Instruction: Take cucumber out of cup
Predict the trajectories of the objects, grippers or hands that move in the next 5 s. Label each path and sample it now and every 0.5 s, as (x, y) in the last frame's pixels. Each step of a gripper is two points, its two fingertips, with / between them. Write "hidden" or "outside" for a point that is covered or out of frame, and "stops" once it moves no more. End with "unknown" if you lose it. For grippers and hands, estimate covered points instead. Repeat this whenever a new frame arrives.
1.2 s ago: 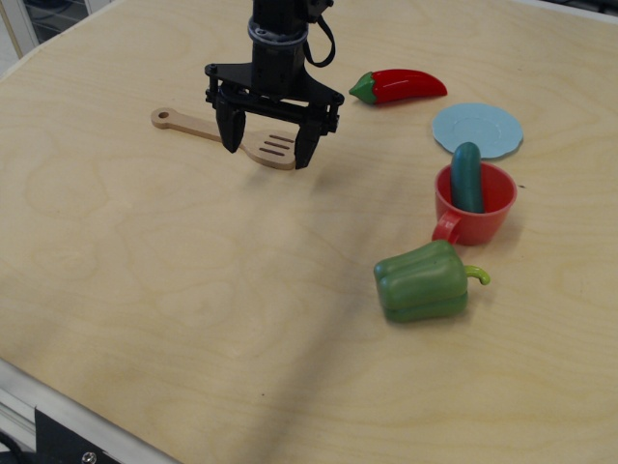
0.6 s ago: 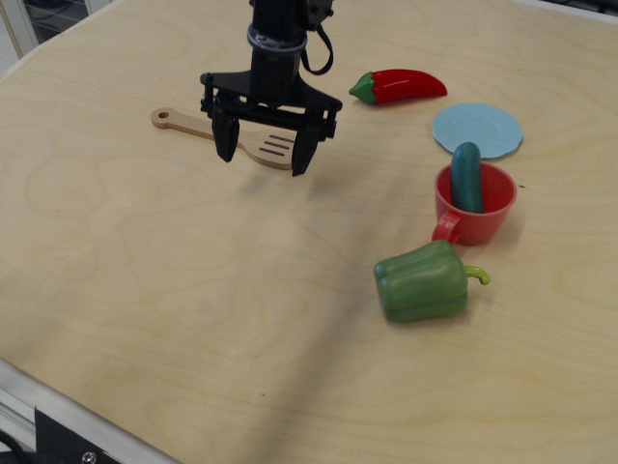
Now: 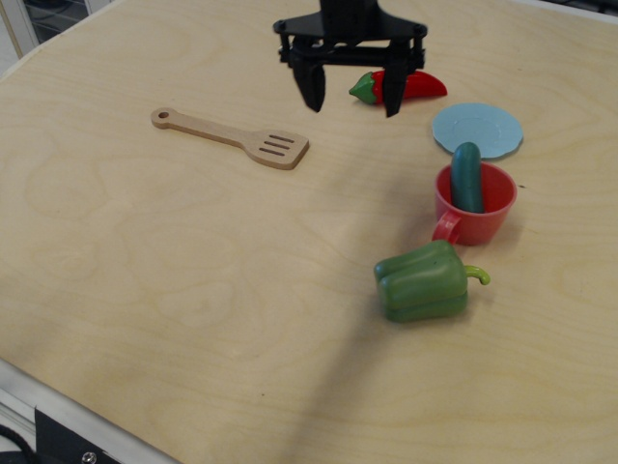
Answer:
teal green cucumber: (467, 186) (467, 186) (467, 186) (467, 186) (473, 186) (468, 185) (462, 165) (391, 146) (303, 163) (260, 201) (235, 224)
black robot gripper: (317, 111)/(390, 116) (425, 105)/(500, 117) (447, 130)/(522, 148) (443, 155)/(518, 173) (451, 166)/(504, 178) (449, 166)/(489, 175) (441, 144)/(481, 152) (369, 127)/(409, 131) (288, 143)/(332, 146) (263, 174)/(320, 178) (247, 193)/(313, 198)

